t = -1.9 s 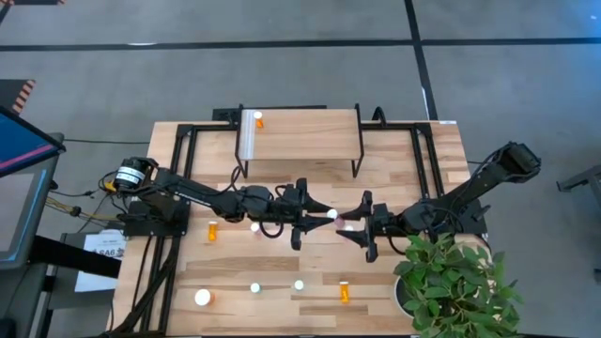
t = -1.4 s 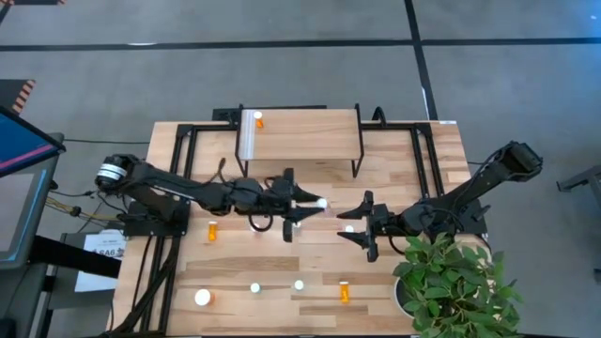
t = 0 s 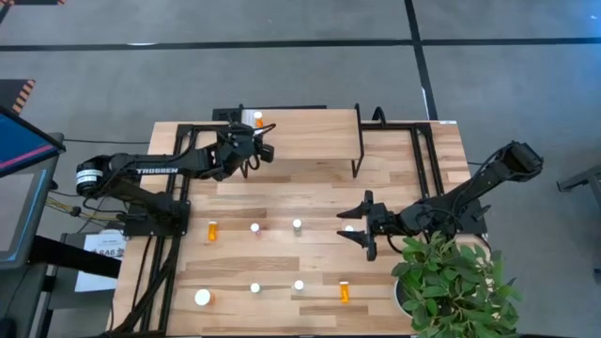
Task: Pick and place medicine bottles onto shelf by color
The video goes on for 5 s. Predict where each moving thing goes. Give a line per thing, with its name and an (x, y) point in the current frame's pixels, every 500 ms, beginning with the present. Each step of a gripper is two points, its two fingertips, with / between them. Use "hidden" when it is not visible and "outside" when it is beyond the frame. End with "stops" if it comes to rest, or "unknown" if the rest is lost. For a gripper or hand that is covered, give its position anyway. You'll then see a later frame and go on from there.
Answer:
robot's left gripper: (256, 130)/(262, 132) (255, 128)/(261, 130) (255, 127)/(261, 129) (255, 127)/(262, 130) (257, 123)/(268, 129) (249, 138)/(259, 146) (261, 192)/(266, 204) (263, 210)/(268, 223) (267, 226)/(271, 239) (257, 225)/(261, 237) (257, 222)/(263, 233)
robot's right gripper: (337, 233)/(337, 216) (337, 233)/(337, 216) (337, 233)/(337, 216) (337, 233)/(337, 216) (337, 233)/(337, 217) (337, 233)/(337, 217) (335, 228)/(336, 212) (329, 219)/(331, 202) stops

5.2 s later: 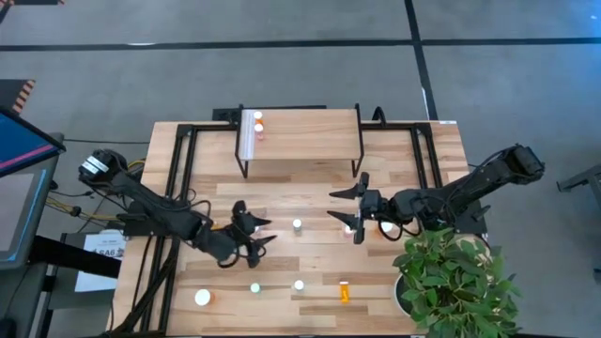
gray bottle with white cap: (297, 226) (297, 226) (297, 226) (297, 226) (297, 226) (297, 222) (284, 192) (261, 151) (256, 145) (261, 146) (262, 146)
robot's left gripper: (273, 221)/(277, 234) (290, 218)/(294, 230) (293, 213)/(299, 228) (296, 218)/(301, 233) (296, 218)/(301, 230) (298, 219)/(300, 223) (280, 178)/(283, 182) (259, 143)/(264, 146) (253, 139)/(259, 141) (259, 140)/(265, 143) (259, 140)/(265, 143)

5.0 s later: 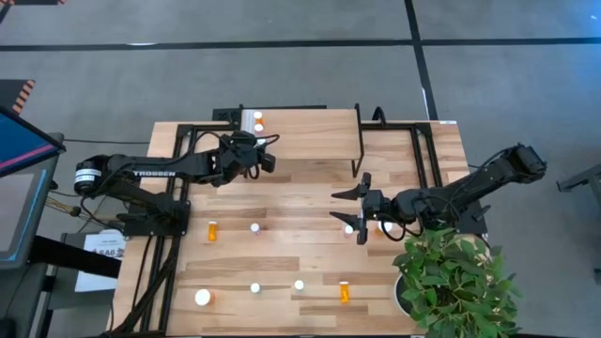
robot's left gripper: (259, 140)/(265, 143) (258, 141)/(268, 145) (251, 135)/(261, 139) (251, 174)/(259, 182) (235, 209)/(243, 216) (244, 228)/(251, 236) (250, 226)/(254, 235) (250, 224)/(255, 233) (253, 227)/(257, 236) stops

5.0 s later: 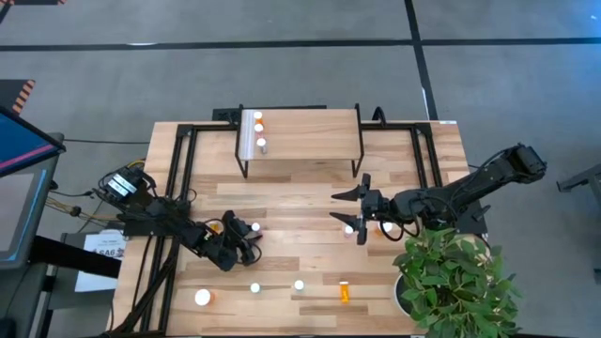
pink bottle with white cap: (256, 229) (258, 231) (265, 225) (272, 219) (278, 214) (280, 213) (281, 211) stops
robot's left gripper: (257, 228)/(261, 236) (261, 233)/(263, 237) (282, 218)/(283, 223) (282, 214)/(284, 219) (283, 214)/(285, 219) (286, 212)/(288, 217) stops
robot's right gripper: (329, 213)/(332, 196) (330, 219)/(330, 201) (301, 227)/(301, 209) (285, 226)/(287, 210) (281, 218)/(282, 202) (282, 218)/(282, 202) (282, 218)/(282, 203) (281, 215)/(282, 201) (280, 212)/(281, 198) (281, 210)/(282, 197) (281, 210)/(281, 202)

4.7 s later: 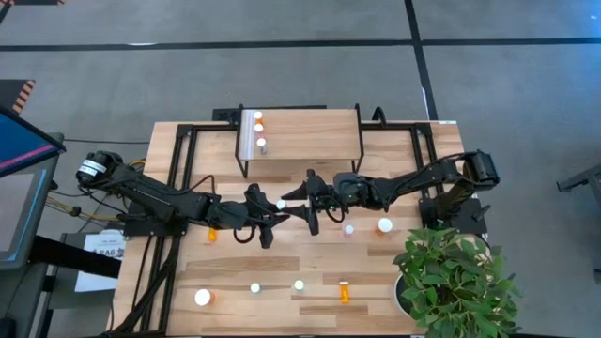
pink bottle with white cap: (282, 207) (282, 208) (281, 195) (281, 178) (285, 124) (287, 113) (288, 115) (285, 117) (283, 119) (279, 127) (269, 165)
robot's left gripper: (287, 210)/(289, 214) (287, 210)/(289, 214) (287, 209)/(290, 217) (268, 193)/(273, 204) (259, 189)/(263, 200) (255, 187)/(259, 198) (255, 183)/(259, 195) (256, 183)/(260, 195) (256, 184)/(260, 196) (256, 183)/(260, 194) (269, 177)/(273, 187)
robot's right gripper: (281, 209)/(282, 198) (281, 210)/(281, 203) (281, 209)/(281, 202) (280, 176)/(281, 169) (282, 123)/(284, 118) (283, 112)/(286, 107) (286, 115)/(289, 111) (279, 114)/(282, 109) (282, 121)/(284, 116) (278, 122)/(280, 117) (269, 174)/(266, 166)

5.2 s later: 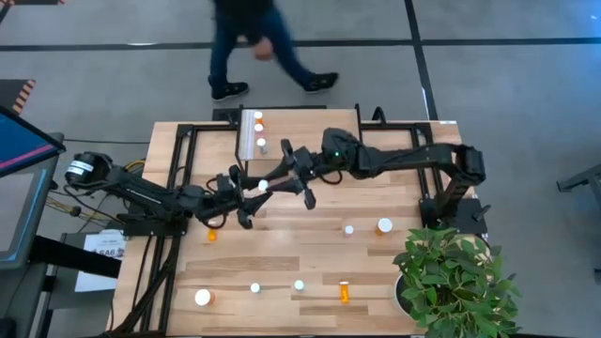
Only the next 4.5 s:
robot's left gripper: (270, 178)/(273, 191) (276, 176)/(282, 193) (284, 176)/(290, 192) (285, 181)/(287, 187) (277, 183)/(280, 188) (274, 185)/(276, 190) (278, 186)/(279, 191) stops

